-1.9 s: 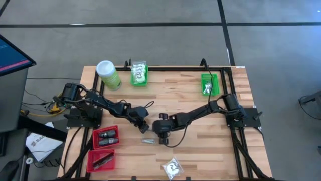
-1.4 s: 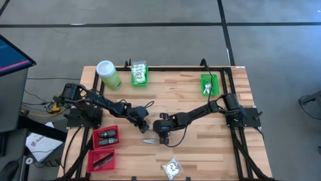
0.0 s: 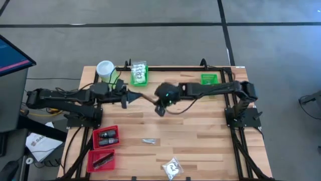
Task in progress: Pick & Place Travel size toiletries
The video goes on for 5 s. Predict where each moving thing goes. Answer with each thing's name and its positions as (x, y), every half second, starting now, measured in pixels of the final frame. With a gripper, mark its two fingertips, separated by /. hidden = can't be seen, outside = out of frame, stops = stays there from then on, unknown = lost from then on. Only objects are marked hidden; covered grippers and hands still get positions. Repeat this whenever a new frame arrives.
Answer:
long dark wrapped packet: (148, 99) (145, 79) (141, 79) (140, 82) (141, 83) (141, 87) (138, 107) (122, 138) hidden hidden hidden
robot's left gripper: (143, 95)/(143, 95) (141, 91)/(140, 92) (139, 83)/(137, 86) (142, 84)/(140, 86) (141, 82)/(140, 84) (141, 85)/(140, 85) (139, 104)/(139, 104) (124, 135)/(124, 135) (106, 152)/(106, 152) (104, 156)/(104, 156) (102, 158)/(103, 159)
robot's right gripper: (155, 105)/(155, 105) (149, 87)/(149, 87) (144, 89)/(144, 89) (144, 95)/(144, 95) (145, 95)/(145, 95) (145, 92)/(146, 91) (159, 85)/(158, 82) (174, 100)/(171, 94) (161, 128)/(161, 120) (157, 132)/(157, 124) (158, 132)/(158, 124)

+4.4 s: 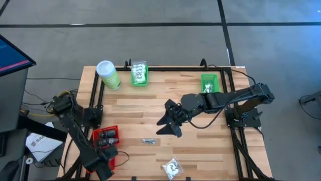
small silver sachet: (149, 141) (149, 141) (149, 141) (149, 141) (149, 141) (149, 141) hidden hidden hidden (158, 130) (163, 113)
robot's left gripper: (104, 156)/(104, 156) (102, 157)/(102, 157) (100, 157)/(102, 162) (115, 145)/(118, 149) (140, 131)/(142, 135) (146, 130)/(148, 135) (147, 140)/(148, 144) (146, 138)/(147, 143) (147, 139)/(147, 140) (157, 133)/(157, 133) (165, 114)/(165, 114)
robot's right gripper: (156, 134)/(156, 126) (158, 132)/(157, 124) (158, 132)/(157, 124) (158, 132)/(158, 124) (169, 132)/(170, 122) (182, 138)/(183, 125) (184, 145)/(183, 135) (185, 142)/(183, 134) (183, 138)/(182, 130) (185, 141)/(182, 135) (186, 111)/(178, 107)

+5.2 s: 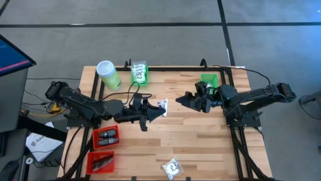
small silver sachet: (163, 107) (164, 105) (164, 105) (164, 106) (172, 101) (192, 87) (203, 82) (207, 85) (208, 86) stops
robot's left gripper: (166, 109)/(166, 109) (167, 108)/(167, 108) (167, 108)/(167, 108) (167, 107)/(167, 108) (166, 110)/(166, 114) (166, 110)/(166, 114) (165, 112)/(166, 115) (165, 114)/(166, 118) (166, 112)/(166, 115) (167, 108)/(167, 112) (164, 119)/(164, 122)
robot's right gripper: (182, 104)/(175, 101) (174, 103)/(170, 97) (166, 107)/(162, 102) (164, 103)/(163, 103) (169, 101)/(169, 101) (191, 80)/(191, 80) (201, 72)/(201, 72) (204, 78)/(204, 78) (207, 86)/(208, 86) (205, 81)/(210, 81) (197, 96)/(199, 95)

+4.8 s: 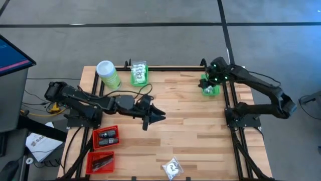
robot's left gripper: (166, 114)/(166, 118) (165, 131)/(165, 131) (171, 155)/(171, 155) (172, 167)/(172, 167) (166, 173)/(166, 173) (163, 169)/(163, 169) (162, 163)/(162, 163) (160, 162)/(160, 162) (161, 164)/(161, 164) stops
robot's right gripper: (198, 85)/(203, 84) (205, 112)/(205, 112) (209, 128)/(209, 128) (199, 156)/(199, 156) (192, 167)/(192, 167) (188, 167)/(188, 167) (187, 166)/(187, 166) (183, 171)/(186, 169) (176, 170)/(180, 168) (172, 167)/(173, 166) (178, 172)/(179, 171)

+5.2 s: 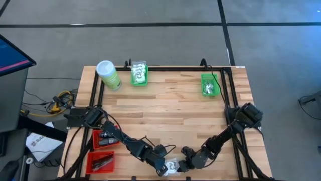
clear bag with white pads: (171, 167) (172, 167) (172, 167) (171, 167) (172, 166) (177, 160) (182, 152) (177, 141) (173, 128) (171, 122) (167, 122)
robot's left gripper: (162, 165)/(162, 165) (163, 168)/(163, 168) (163, 170)/(163, 170) (164, 171)/(164, 171) (164, 171)/(164, 171) (166, 168)/(166, 168) (174, 151)/(174, 151) (166, 128)/(166, 128) (158, 119)/(159, 122) (161, 112)/(160, 119) (162, 111)/(161, 118)
robot's right gripper: (179, 171)/(181, 170) (178, 166)/(182, 165) (176, 162)/(179, 161) (175, 160)/(176, 159) (177, 160)/(177, 160) (180, 157)/(180, 157) (183, 153)/(183, 153) (177, 140)/(177, 140) (173, 128)/(173, 128) (169, 121)/(169, 121) (167, 119)/(167, 119)

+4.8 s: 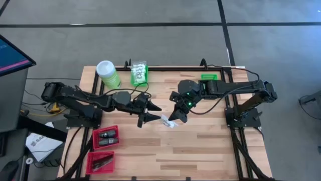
clear bag with white pads: (169, 121) (164, 123) (161, 121) (160, 112) (155, 96) (152, 83) (149, 70) (149, 69) (149, 68) (155, 74) (163, 81)
robot's left gripper: (162, 111)/(161, 118) (163, 114)/(162, 119) (162, 118)/(162, 118) (161, 106)/(161, 106) (156, 89)/(156, 89) (147, 65)/(147, 65) (146, 62)/(146, 62) (146, 62)/(146, 62) (146, 61)/(146, 61) (144, 60)/(144, 61) (148, 70)/(146, 71)
robot's right gripper: (169, 120)/(169, 120) (165, 118)/(165, 118) (162, 112)/(162, 111) (164, 92)/(163, 91) (163, 79)/(163, 79) (160, 73)/(159, 72) (157, 75)/(155, 73) (156, 75)/(155, 72) (155, 76)/(155, 74) (157, 75)/(157, 75) (167, 86)/(167, 86)

